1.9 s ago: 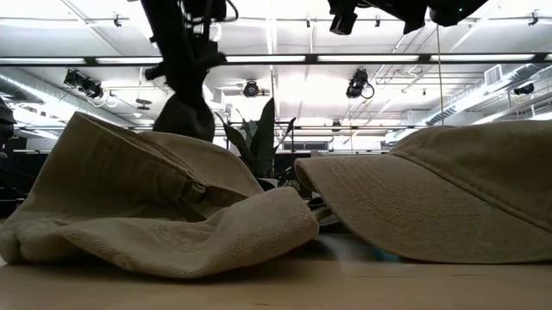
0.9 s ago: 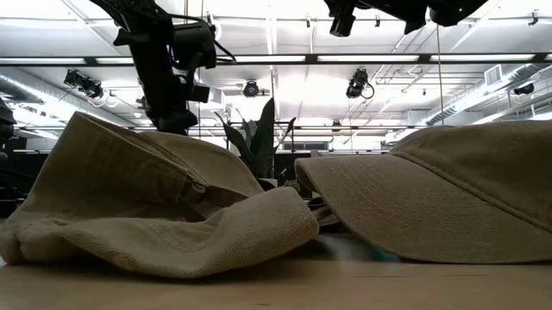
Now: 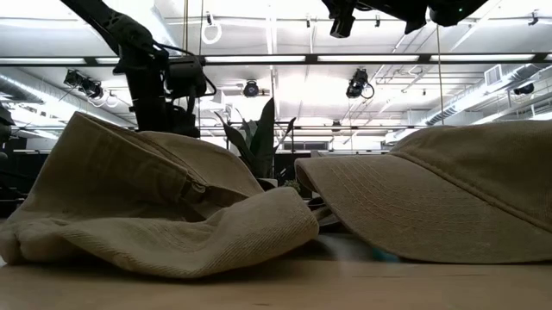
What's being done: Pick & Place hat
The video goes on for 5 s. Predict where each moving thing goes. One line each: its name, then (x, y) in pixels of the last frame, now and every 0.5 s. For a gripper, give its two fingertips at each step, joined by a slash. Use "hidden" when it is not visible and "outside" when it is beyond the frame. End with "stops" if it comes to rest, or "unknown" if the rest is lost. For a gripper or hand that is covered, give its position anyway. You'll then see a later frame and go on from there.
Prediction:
black cap: (328, 200) (328, 200) (328, 200) (328, 200) (328, 200) (328, 200) (328, 200) (328, 200) (328, 200) (318, 175) (312, 120)
beige cap: (466, 193) (466, 193) (466, 193) (466, 193) (466, 193) (466, 193) (466, 193) (466, 193) (466, 193) (471, 195) (477, 198)
robot's left gripper: (169, 176)/(171, 177) (168, 175)/(172, 176) (165, 159)/(180, 157) (171, 100)/(187, 90) (183, 57)/(198, 33) (186, 45)/(201, 21) (191, 48)/(205, 26) (192, 51)/(205, 29) (192, 51)/(204, 29) (195, 48)/(208, 25) (215, 27)/outside
robot's right gripper: outside outside outside outside outside (369, 10)/(379, 49) (379, 117)/(406, 149) (357, 163)/(386, 192) (339, 180)/(361, 202) (353, 173)/(354, 173) (345, 94)/(345, 95)

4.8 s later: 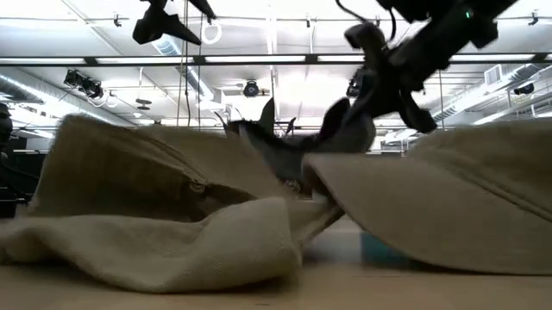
black cap: (309, 151) (316, 74) (316, 38) (307, 25) (296, 20) (291, 17) (291, 16) (289, 19) (269, 28) (249, 43) (215, 79)
robot's left gripper: (202, 42)/(214, 17) outside outside outside outside outside outside outside outside outside (225, 30)/(225, 30)
robot's right gripper: (345, 122)/(345, 123) (347, 54)/(348, 55) (350, 9)/(350, 9) outside outside outside outside outside outside outside (386, 7)/(395, 14)

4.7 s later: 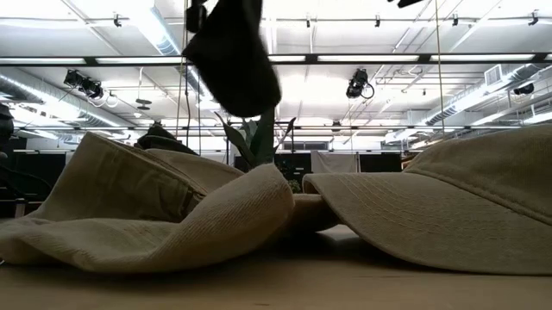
black cap: (234, 59) (203, 92) (193, 115) (193, 131) (188, 140) (182, 145) (178, 151) (176, 154) (176, 156) (175, 158) (171, 164)
robot's left gripper: outside (218, 46)/(218, 46) (206, 82)/(206, 82) (194, 119)/(194, 119) (170, 128)/(170, 128) (169, 134)/(169, 134) (166, 155)/(166, 155) (166, 157)/(166, 157) (170, 157)/(170, 157) (181, 160)/(181, 160) (154, 187)/(154, 187)
robot's right gripper: (389, 0)/(399, 6) (381, 7)/(391, 14) (372, 7)/(381, 16) (369, 7)/(378, 16) stops

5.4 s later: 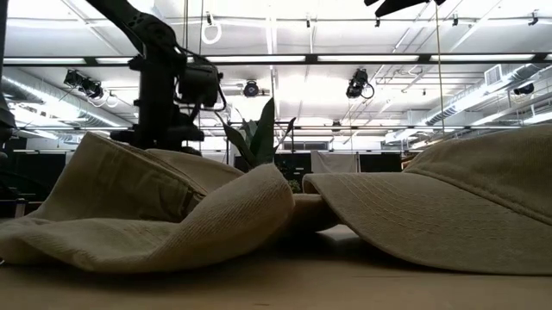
beige cap: (479, 201) (479, 201) (479, 201) (479, 201) (479, 201) (479, 201) (479, 200) (475, 197) (473, 158) (471, 109) (464, 71)
robot's left gripper: (153, 182)/(160, 182) (158, 141)/(178, 131) (209, 41)/(216, 8) (232, 9)/outside (236, 10)/outside (240, 12)/outside (243, 6)/outside stops
robot's right gripper: (367, 4)/(377, 15) (367, 4)/(377, 16) (417, 51)/(427, 64) (517, 138)/(543, 163) outside outside (539, 176)/outside (510, 199)/outside (505, 135)/(509, 140) (488, 25)/(490, 30) outside

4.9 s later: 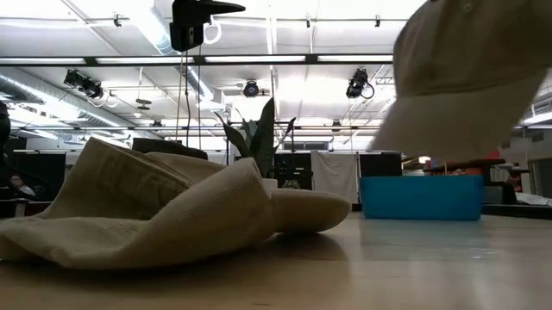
beige cap: (470, 71) (441, 71) (427, 91) (415, 116) (406, 142) (406, 164) (406, 173) (408, 178) (409, 182) (412, 192) (411, 189)
robot's left gripper: (243, 6)/outside (243, 7)/outside (244, 8)/outside (244, 11)/outside (245, 15)/outside stops
robot's right gripper: (436, 2)/(436, 6) (416, 11)/(415, 14) (400, 36)/(399, 37) (404, 81)/(403, 81) (406, 103)/(405, 102) (400, 135)/(399, 135) (398, 151)/(398, 151) (405, 158)/(404, 158) (404, 169)/(404, 169) (402, 182)/(402, 182) (404, 171)/(406, 168)

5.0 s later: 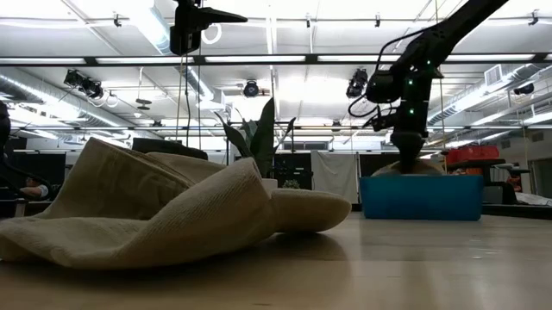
crumpled beige cap: (159, 208) (159, 208) (159, 208) (159, 208) (159, 208) (159, 208) (159, 208) (159, 208) (184, 201) (275, 101) (310, 0)
robot's left gripper: (246, 17)/outside (245, 18)/outside (178, 39)/outside outside (142, 31)/(142, 15) (121, 126)/(112, 102) (128, 161)/(110, 136) (130, 183)/(118, 171) (166, 145)/(166, 143) (248, 29)/(248, 28) outside
robot's right gripper: (404, 171)/(406, 168) (414, 150)/(419, 147) (414, 81)/(418, 97) (401, 76)/(404, 93) (393, 77)/(395, 94) (392, 77)/(394, 93) (391, 76)/(393, 93) (388, 74)/(392, 92) (383, 72)/(388, 90) (384, 72)/(388, 90) (388, 50)/(389, 76)

